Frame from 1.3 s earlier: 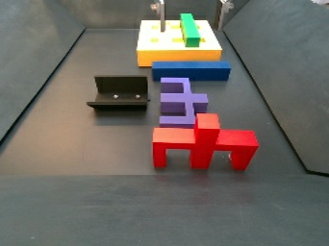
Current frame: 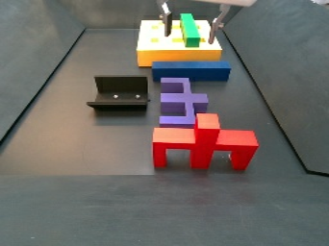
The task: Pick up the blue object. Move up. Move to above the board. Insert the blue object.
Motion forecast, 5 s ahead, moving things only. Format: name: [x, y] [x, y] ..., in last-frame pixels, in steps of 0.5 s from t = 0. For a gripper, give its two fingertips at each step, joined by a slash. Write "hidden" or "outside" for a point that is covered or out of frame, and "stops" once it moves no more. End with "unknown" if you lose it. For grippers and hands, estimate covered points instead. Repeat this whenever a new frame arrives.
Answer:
gripper: [168, 34]/[208, 41] [171, 38]/[202, 50] [175, 41]/[195, 56] [182, 42]/[193, 57] [184, 56]/[189, 71] [192, 58]/[194, 73] [191, 62]/[194, 78] [192, 66]/[194, 76] [192, 68]/[194, 75] stops

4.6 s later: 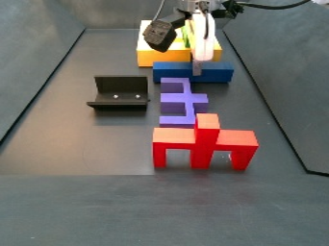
blue rectangular bar: [193, 72] [193, 71] [199, 30] [203, 6] hidden hidden hidden hidden hidden hidden [172, 3]
gripper: [193, 66]/[195, 73] [193, 64]/[195, 71] [195, 44]/[197, 50] outside outside outside outside outside outside outside outside

